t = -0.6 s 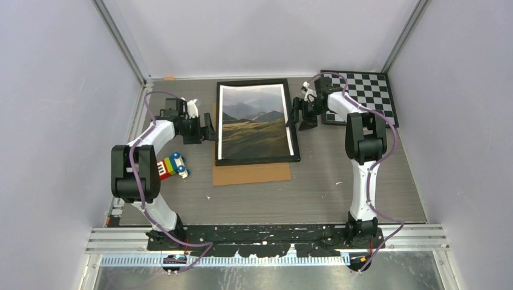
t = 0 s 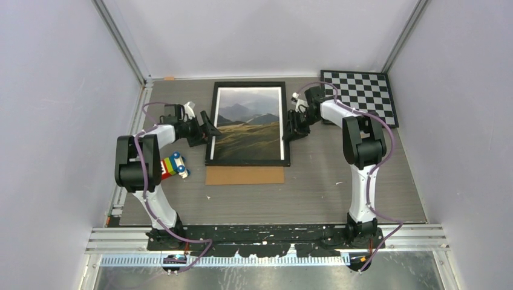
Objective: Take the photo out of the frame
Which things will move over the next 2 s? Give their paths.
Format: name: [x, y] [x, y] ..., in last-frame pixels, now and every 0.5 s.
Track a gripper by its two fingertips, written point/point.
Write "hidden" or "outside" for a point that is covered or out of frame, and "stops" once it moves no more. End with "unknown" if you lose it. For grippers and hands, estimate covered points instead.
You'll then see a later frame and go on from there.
black picture frame with landscape photo: [248, 123] [252, 133] [252, 143] stops
brown backing board: [246, 142] [250, 150] [252, 160] stops
robot's left gripper: [207, 142]/[221, 134] [213, 145]/[226, 137] [212, 163]/[225, 154] [208, 158]/[223, 151] [194, 124]/[214, 126]
robot's right gripper: [283, 140]/[289, 141] [288, 151]/[293, 151] [289, 159]/[296, 160] [289, 168]/[300, 169] [294, 158]/[310, 158]

